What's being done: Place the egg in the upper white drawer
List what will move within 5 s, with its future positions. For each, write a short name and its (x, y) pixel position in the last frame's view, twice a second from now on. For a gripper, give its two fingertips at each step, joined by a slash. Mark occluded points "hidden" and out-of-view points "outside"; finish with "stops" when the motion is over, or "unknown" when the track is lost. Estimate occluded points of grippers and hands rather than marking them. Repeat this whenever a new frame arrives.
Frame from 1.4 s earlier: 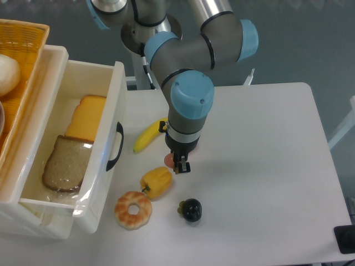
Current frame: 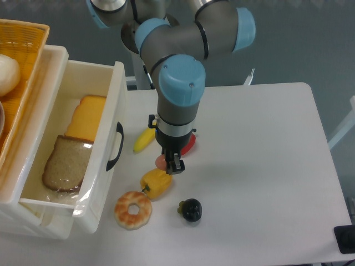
brown egg: (165, 162) (150, 145) (136, 127) (121, 109) (89, 107) (86, 109) (80, 115) (77, 119) (75, 122) (73, 122) (78, 127)
gripper: (171, 170)/(167, 156) (162, 162)/(157, 148) (158, 141)/(151, 128) (129, 115)/(124, 102) (92, 116)/(91, 103) (89, 117)/(89, 104) (82, 123)/(82, 109) (77, 127)/(79, 113) (75, 131)/(76, 116) stops

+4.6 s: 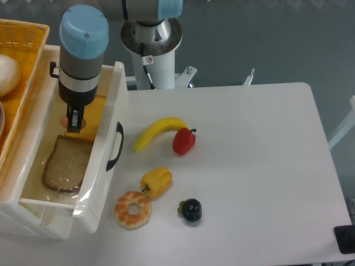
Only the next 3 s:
brown egg: (73, 122) (79, 129) (88, 126) (91, 117) stops
gripper: (73, 131)/(75, 115) (74, 131)/(75, 115) (73, 133)/(75, 114) (73, 135)/(75, 109) (78, 132)/(80, 104) (91, 116)/(88, 88) (110, 105)/(91, 80)

